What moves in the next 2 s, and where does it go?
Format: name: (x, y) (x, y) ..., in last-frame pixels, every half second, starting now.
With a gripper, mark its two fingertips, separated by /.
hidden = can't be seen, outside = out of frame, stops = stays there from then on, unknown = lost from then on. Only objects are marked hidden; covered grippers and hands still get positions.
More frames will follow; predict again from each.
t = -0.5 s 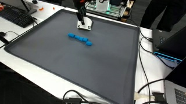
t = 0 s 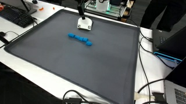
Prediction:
gripper: (84, 13)/(84, 19) (80, 7)/(84, 13) (78, 5)/(85, 12) (78, 5)/(87, 11) (77, 5)/(88, 10)

